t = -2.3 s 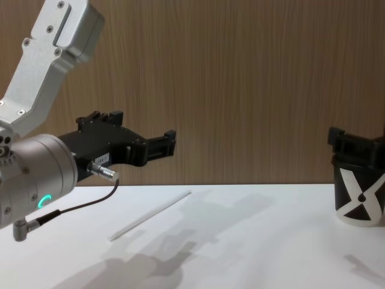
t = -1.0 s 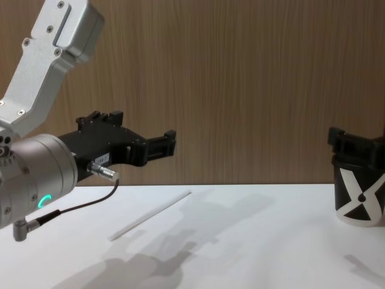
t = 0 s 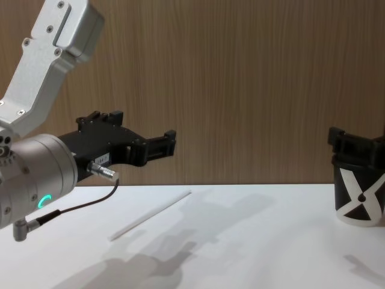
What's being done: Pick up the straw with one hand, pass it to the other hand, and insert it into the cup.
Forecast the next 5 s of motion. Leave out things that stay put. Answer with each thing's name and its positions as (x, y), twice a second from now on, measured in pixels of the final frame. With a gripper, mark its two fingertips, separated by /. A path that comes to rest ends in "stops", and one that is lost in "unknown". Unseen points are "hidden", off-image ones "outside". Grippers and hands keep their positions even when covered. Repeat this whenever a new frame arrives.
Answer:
left gripper: (120, 116)/(172, 136) (120, 116)/(172, 136) (120, 116)/(172, 136) (120, 116)/(172, 136) (120, 116)/(172, 136) (115, 124)/(167, 144) (100, 142)/(154, 161) (85, 171)/(139, 187) (81, 181)/(134, 195) (80, 185)/(131, 199) (79, 189)/(128, 202)

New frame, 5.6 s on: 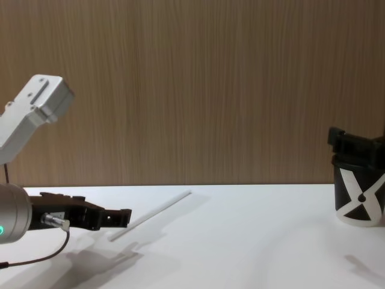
white straw: (150, 215) (150, 215) (150, 215) (150, 215) (150, 215) (150, 215) (150, 215) (152, 212) (158, 199) (165, 185) (179, 155)
left gripper: (82, 200)/(128, 214) (91, 205)/(136, 220) (97, 210)/(141, 223) (99, 214)/(142, 227) (100, 217)/(143, 230) (102, 220)/(142, 232) (112, 224)/(135, 230) (121, 225)/(126, 226) (125, 213)/(130, 215) (128, 200)/(134, 203) (138, 173)/(143, 176)

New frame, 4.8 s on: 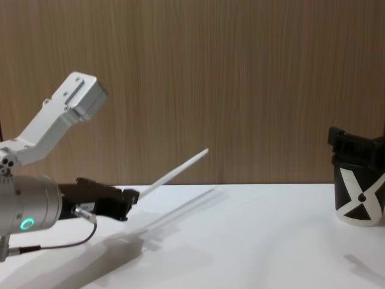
white straw: (168, 177) (194, 121) (215, 77) (228, 50) (242, 29) (255, 29) (261, 27) stops
left gripper: (131, 193)/(136, 196) (149, 143)/(154, 146) (166, 102)/(171, 107) (179, 75)/(184, 81) (192, 54)/(197, 60) (206, 53)/(211, 59) (212, 51)/(217, 57) stops
right gripper: (331, 134)/(384, 123) (331, 134)/(384, 123) (331, 134)/(384, 123) (331, 134)/(384, 123) (331, 134)/(384, 123) (331, 134)/(384, 123) (332, 131)/(384, 122) (333, 113)/(382, 113) (334, 96)/(379, 104) (334, 73)/(376, 91) (330, 31)/(367, 64)

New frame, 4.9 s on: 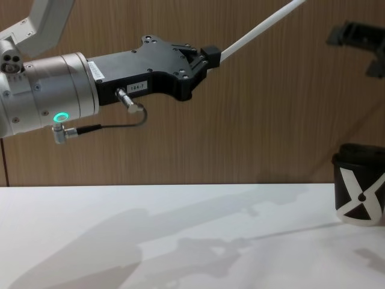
white straw: (263, 27) (263, 27) (263, 27) (263, 27) (263, 27) (263, 27) (263, 28) (265, 31) (266, 34) stops
right gripper: (330, 36)/(371, 69) (329, 13)/(354, 47) (320, 0)/(336, 35) (302, 0)/(317, 33) (293, 0)/(308, 31) (289, 0)/(305, 31) (289, 0)/(304, 30) (290, 3)/(299, 20) (292, 5)/(295, 10) stops

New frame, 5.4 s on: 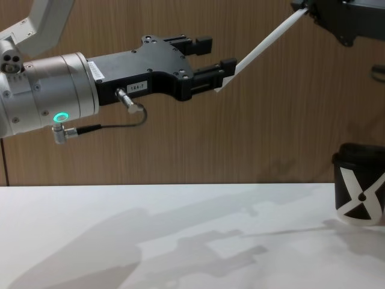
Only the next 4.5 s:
white straw: (269, 40) (289, 39) (313, 43) (339, 55) (363, 65) (383, 67) (384, 70) (384, 74) (384, 78) (384, 81)
left gripper: (210, 45)/(235, 65) (205, 41)/(239, 70) (202, 39)/(241, 72) stops
right gripper: (293, 2)/(295, 7) (310, 0)/(313, 1) (328, 1)/(332, 2) (344, 9)/(349, 11) (363, 22)/(367, 23) (380, 25)/(384, 26) outside outside outside outside

